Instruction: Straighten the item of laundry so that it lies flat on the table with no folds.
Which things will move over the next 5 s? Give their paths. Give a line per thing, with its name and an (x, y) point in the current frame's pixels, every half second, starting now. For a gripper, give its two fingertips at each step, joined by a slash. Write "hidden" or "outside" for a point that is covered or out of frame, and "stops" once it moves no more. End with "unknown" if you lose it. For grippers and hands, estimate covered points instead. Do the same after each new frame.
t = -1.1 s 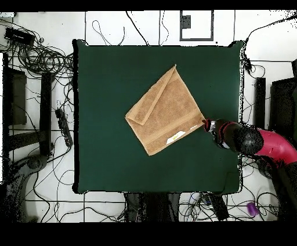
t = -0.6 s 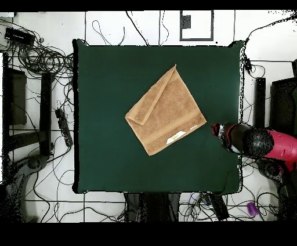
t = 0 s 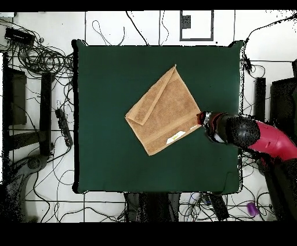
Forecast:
gripper: (201, 114)/(209, 117) (190, 107)/(197, 112) (180, 102)/(187, 108) (156, 91)/(162, 98) (142, 91)/(146, 98) (150, 100)/(154, 108) (155, 109)/(158, 118) (153, 111)/(156, 119) (152, 112)/(156, 119) (151, 108)/(155, 116) (150, 108)/(155, 115)

